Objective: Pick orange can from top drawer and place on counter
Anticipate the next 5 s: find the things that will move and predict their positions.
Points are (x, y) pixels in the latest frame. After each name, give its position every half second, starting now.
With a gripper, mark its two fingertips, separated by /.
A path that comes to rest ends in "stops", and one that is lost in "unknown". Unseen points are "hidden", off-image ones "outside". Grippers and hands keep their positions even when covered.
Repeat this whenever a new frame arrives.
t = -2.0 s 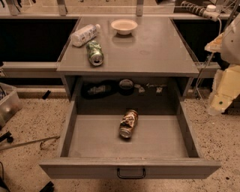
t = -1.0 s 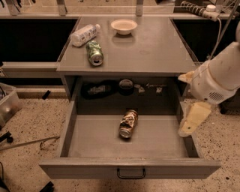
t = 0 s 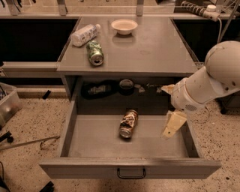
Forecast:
orange can: (129, 124) (129, 124) (129, 124) (129, 124) (129, 124) (129, 124) (129, 124) (128, 123) (126, 119) (124, 116) (124, 107)
robot gripper: (162, 88)/(164, 138) (147, 88)/(156, 135) (142, 90)/(154, 135) (139, 92)/(151, 136) (131, 95)/(145, 137) (123, 99)/(139, 139) (116, 104)/(136, 141) (117, 109)/(131, 137) (118, 114)/(127, 132) (122, 118)/(127, 129) (127, 120)/(128, 125)

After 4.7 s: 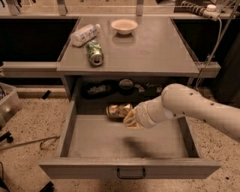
orange can: (120, 111) (127, 105) (132, 103) (136, 103) (141, 105) (140, 104) (139, 104) stops
robot gripper: (124, 121)/(126, 126) (128, 120)/(130, 125) (130, 120)/(131, 125) (129, 118)/(131, 128) (127, 112)/(133, 136) (131, 104)/(138, 138) (134, 96)/(143, 139) (138, 90)/(148, 137) (140, 88)/(150, 134) (141, 87)/(151, 131) (138, 84)/(150, 125)

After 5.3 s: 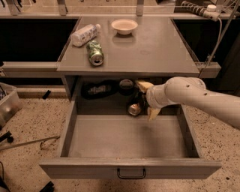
robot gripper: (136, 81)/(149, 120) (131, 81)/(146, 119) (127, 81)/(143, 117) (124, 81)/(142, 116) (124, 81)/(144, 116) (125, 83)/(146, 117) (127, 86)/(149, 119) (128, 89)/(149, 120) (128, 92)/(148, 120) (129, 95)/(146, 119) (130, 98)/(141, 113)

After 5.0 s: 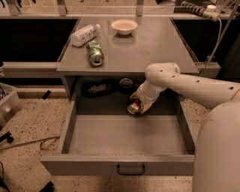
orange can: (138, 104) (138, 104) (140, 105) (146, 110) (158, 117) (164, 109) (164, 101) (160, 75) (157, 51) (156, 39) (155, 39)
robot gripper: (130, 98)/(141, 113) (131, 98)/(141, 114) (132, 99)/(142, 116) (140, 100)/(148, 121) (152, 106)/(158, 130) (157, 98)/(164, 124) (157, 89)/(164, 116) (153, 63)/(159, 89) (151, 39)/(159, 65) (151, 28)/(159, 51) (151, 29)/(159, 50)

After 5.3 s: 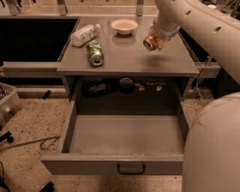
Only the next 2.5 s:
orange can: (155, 39) (152, 50) (150, 54) (149, 54) (149, 54) (153, 57)
robot gripper: (150, 30)/(159, 50) (146, 42)/(155, 60) (144, 46)/(153, 64) (143, 46)/(153, 64) (143, 45)/(153, 65) (140, 39)/(161, 69)

